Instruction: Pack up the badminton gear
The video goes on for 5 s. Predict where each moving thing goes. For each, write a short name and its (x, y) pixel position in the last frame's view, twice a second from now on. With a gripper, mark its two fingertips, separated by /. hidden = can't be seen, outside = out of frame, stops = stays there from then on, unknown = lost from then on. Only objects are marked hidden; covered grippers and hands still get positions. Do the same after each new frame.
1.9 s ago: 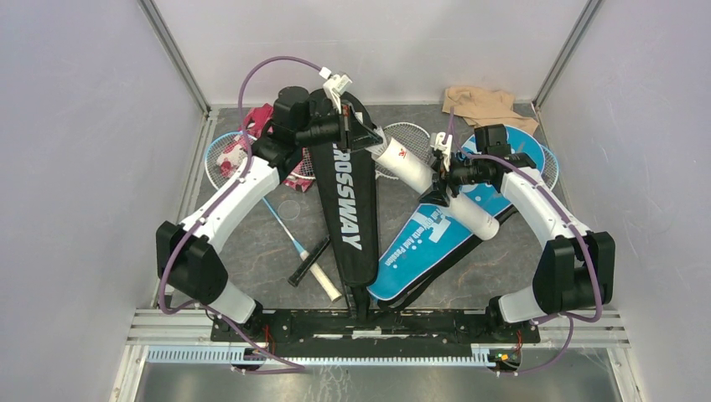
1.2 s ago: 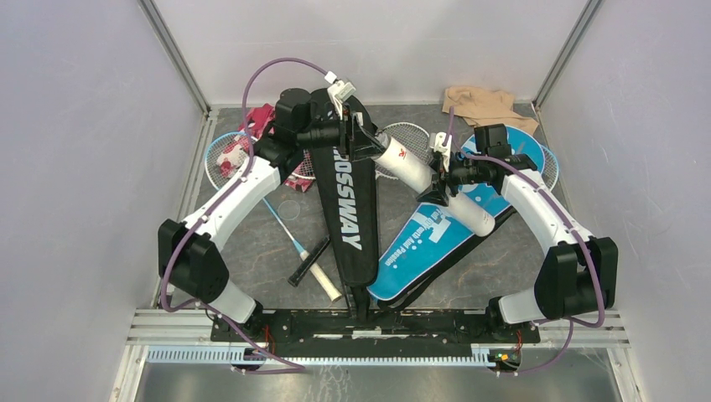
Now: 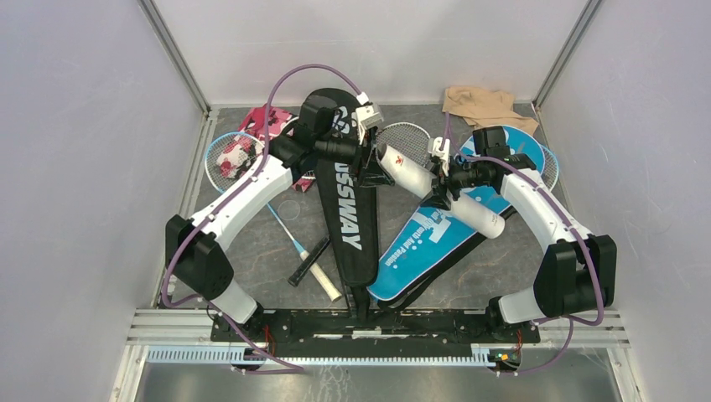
white shuttlecock tube: (441, 191) (438, 189) (437, 188) (438, 189) (439, 190) (439, 190) (439, 190) (440, 190) (434, 194) (428, 194) (427, 194)
clear plastic tube lid: (289, 210) (289, 210) (289, 210) hidden hidden hidden hidden hidden (329, 164) (349, 168) (364, 174)
robot's left gripper: (391, 169)/(396, 183) (368, 149)/(379, 174) (290, 143)/(316, 163) (280, 199)/(297, 214) (283, 206)/(295, 218) (291, 215)/(297, 222) (296, 219)/(296, 219) (309, 190)/(309, 190) (334, 167)/(334, 167) (351, 174)/(351, 174) (360, 184)/(360, 184)

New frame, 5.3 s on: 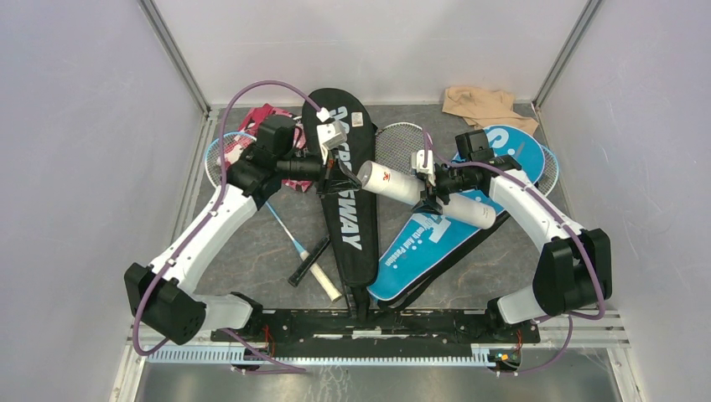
clear plastic tube lid: (364, 173) (361, 173) (362, 175) (363, 178) (363, 178) (363, 179) (364, 181) (366, 183) stops
robot's left gripper: (362, 185)/(362, 185) (365, 187)/(365, 187) (366, 187)/(366, 187) (367, 190)/(367, 190) (368, 191)/(368, 191) stops

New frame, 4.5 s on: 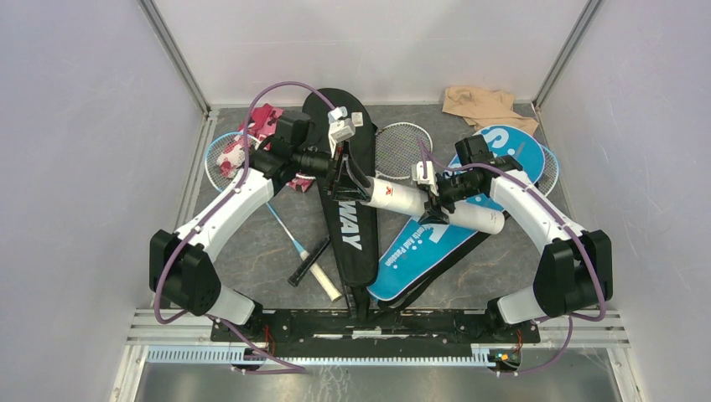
white shuttlecock tube: (434, 205) (432, 203) (433, 205) (442, 198) (452, 189) (503, 197) (543, 214) (551, 222) (552, 224) (544, 229) (532, 242)
clear plastic tube lid: (369, 190) (366, 188) (367, 190) (379, 170) (393, 148) (464, 135) (528, 146) (542, 156) (547, 159) (551, 163) (552, 181)
robot's left gripper: (371, 186)/(371, 199) (367, 182)/(369, 195) (369, 184)/(372, 197) (366, 186)/(368, 202) (329, 144)/(345, 164) (310, 125)/(335, 135) (332, 145)/(352, 159) (358, 173)/(374, 195) (350, 170)/(368, 192) stops
robot's right gripper: (417, 221)/(415, 199) (416, 220)/(414, 198) (416, 221)/(414, 199) (414, 216)/(413, 194) (423, 199)/(429, 180) (485, 193)/(502, 181) (528, 208)/(550, 206) (535, 213)/(556, 214) (536, 212)/(559, 214) (527, 209)/(545, 217) (520, 220)/(543, 236)

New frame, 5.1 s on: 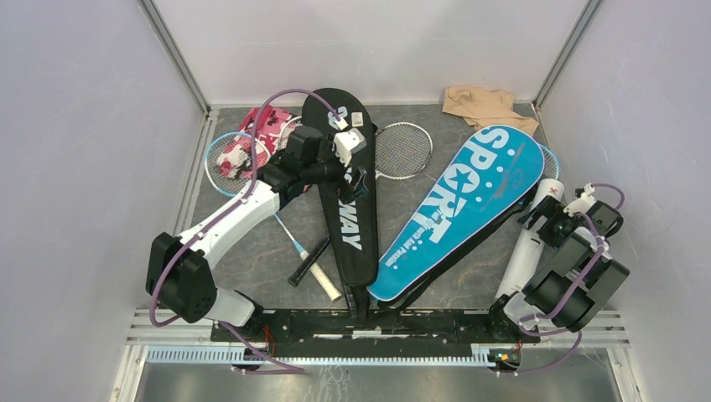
black Crossway racket bag: (345, 183) (345, 183) (345, 183) (345, 183) (345, 183) (345, 183) (341, 182) (329, 178) (342, 176) (352, 192) (353, 194)
robot's left gripper: (349, 168)/(367, 190) (342, 163)/(362, 184) (310, 145)/(335, 158) (296, 168)/(321, 176) (342, 162)/(367, 174) (359, 147)/(382, 158) (362, 152)/(371, 156) (353, 134)/(353, 134) (354, 123)/(354, 123) (364, 143)/(364, 143) (366, 142)/(366, 142)
robot's right gripper: (520, 220)/(543, 236) (542, 189)/(573, 199) (476, 155)/(508, 141) (462, 147)/(492, 127) (440, 172)/(464, 153) (444, 172)/(469, 153) (444, 173)/(468, 155) (441, 176)/(464, 159) (387, 154)/(404, 135) (366, 181)/(381, 166) (365, 192)/(380, 179)

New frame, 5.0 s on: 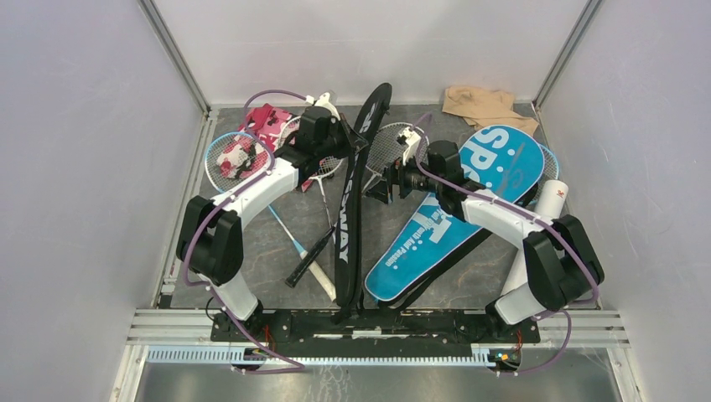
black Crossway racket bag: (353, 194) (353, 194) (353, 194) (354, 194) (356, 195) (363, 197) (370, 196) (373, 194) (378, 194) (383, 195) (388, 195)
robot's left gripper: (366, 142)/(366, 142) (368, 144)/(368, 144) (368, 145)/(368, 145) (367, 145)/(367, 145) (368, 146)/(368, 146) (367, 148)/(367, 148) (365, 147)/(366, 147) (366, 149)/(370, 148) (377, 152)/(388, 151) (380, 155)/(386, 155) (384, 156)/(385, 156)
robot's right gripper: (366, 192)/(380, 179) (361, 196)/(372, 181) (359, 202)/(363, 193) (359, 203)/(363, 195) (357, 203)/(364, 194) (374, 184)/(374, 184) (379, 182)/(379, 182) (384, 177)/(384, 177) (385, 175)/(385, 175) stops

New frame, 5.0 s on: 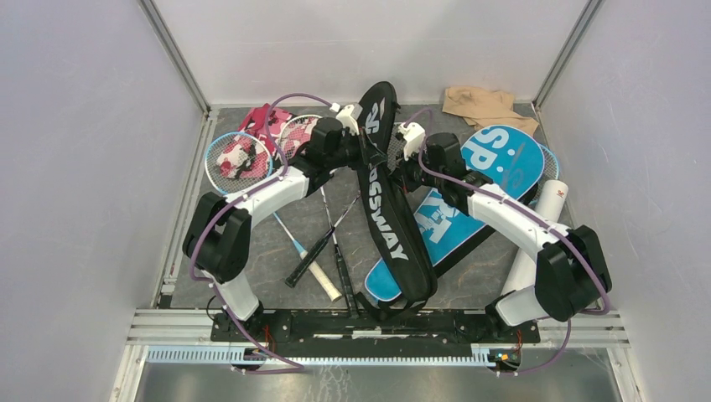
black Crossway racket bag: (388, 195) (393, 193) (396, 189) (412, 184) (428, 178) (442, 188) (443, 193) (444, 200) (443, 198) (441, 196) (442, 190)
robot's left gripper: (384, 156)/(385, 156) (383, 156)/(383, 156) (381, 155)/(381, 155) (382, 156)/(382, 156) (375, 152)/(380, 151) (385, 151)/(399, 148) (396, 164)/(414, 160) (412, 159)/(412, 159) (417, 154)/(417, 154) (415, 155)/(415, 155) (389, 155)/(407, 154)
robot's right gripper: (390, 176)/(390, 176) (394, 174)/(394, 174) (396, 171)/(396, 171) (401, 169)/(401, 169) (435, 156)/(435, 156) (452, 167)/(452, 167) (447, 169)/(447, 169) (443, 168)/(443, 168) (432, 173)/(439, 168) (437, 161)/(437, 161) (460, 144)/(460, 144)

